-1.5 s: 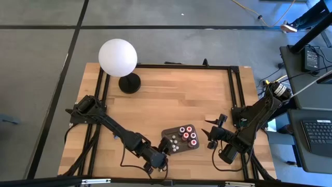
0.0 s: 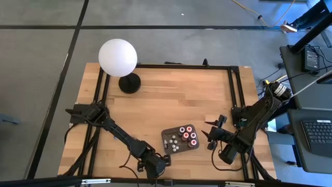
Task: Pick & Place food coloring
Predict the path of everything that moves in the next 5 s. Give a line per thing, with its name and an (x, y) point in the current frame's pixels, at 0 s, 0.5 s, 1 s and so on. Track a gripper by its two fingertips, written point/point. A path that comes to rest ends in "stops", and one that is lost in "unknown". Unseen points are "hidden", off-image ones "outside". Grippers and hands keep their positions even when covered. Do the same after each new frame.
robot's left gripper: (163, 169)/(157, 170) (162, 169)/(156, 170) (160, 168)/(158, 169) (158, 158)/(156, 160) (149, 130)/(147, 130) (153, 125)/(150, 124) (154, 125)/(152, 124) (155, 126)/(152, 126) (148, 124)/(145, 124) (146, 122)/(144, 121) (146, 122)/(144, 122)

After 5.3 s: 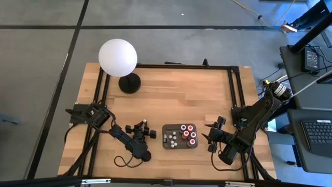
robot's left gripper: (147, 122)/(145, 121) (147, 122)/(144, 122) (149, 124)/(145, 123) (150, 126)/(145, 125) (139, 122)/(134, 123) (141, 125)/(140, 130) (150, 123)/(151, 129) (148, 120)/(150, 125) (146, 119)/(148, 124) (147, 120)/(149, 124) (147, 119)/(151, 126)

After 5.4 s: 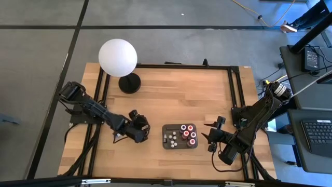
robot's left gripper: (146, 120)/(149, 128) (147, 122)/(149, 127) (149, 124)/(150, 126) (162, 126)/(163, 128) (171, 137)/(171, 139) (173, 131)/(173, 133) stops

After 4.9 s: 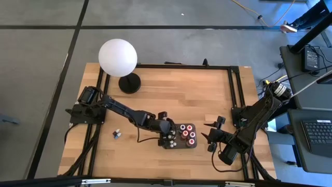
robot's left gripper: (172, 130)/(172, 132) (173, 130)/(173, 132) (173, 130)/(173, 133) (173, 129)/(173, 134) (152, 123)/(153, 128) (127, 129)/(130, 133) (116, 131)/(120, 135) (119, 134)/(122, 137) (118, 135)/(120, 137) (117, 136)/(119, 139) (117, 137)/(118, 140)

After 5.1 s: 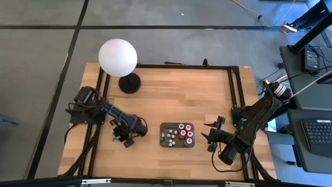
small blue food coloring bottle: (116, 138) (116, 138) (116, 138) (116, 138) (117, 138) (118, 137) hidden hidden hidden (169, 128) (171, 128)
robot's left gripper: (117, 137)/(118, 139) (117, 136)/(119, 139) (117, 137)/(119, 139) (117, 136)/(119, 139) (118, 137)/(119, 139) (125, 133)/(126, 135) (160, 127)/(161, 129) (170, 129)/(170, 131) (169, 127)/(169, 129) (170, 127)/(170, 129) (173, 126)/(174, 129)

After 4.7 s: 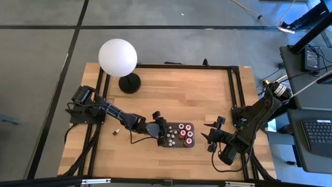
robot's left gripper: (171, 127)/(172, 129) (175, 125)/(175, 128) (175, 127)/(175, 129) (175, 126)/(176, 128) (175, 126)/(176, 129) (175, 125)/(176, 129) (174, 127)/(174, 131) (124, 118)/(126, 121) (112, 125)/(116, 128) (116, 126)/(120, 132) (115, 130)/(119, 135)

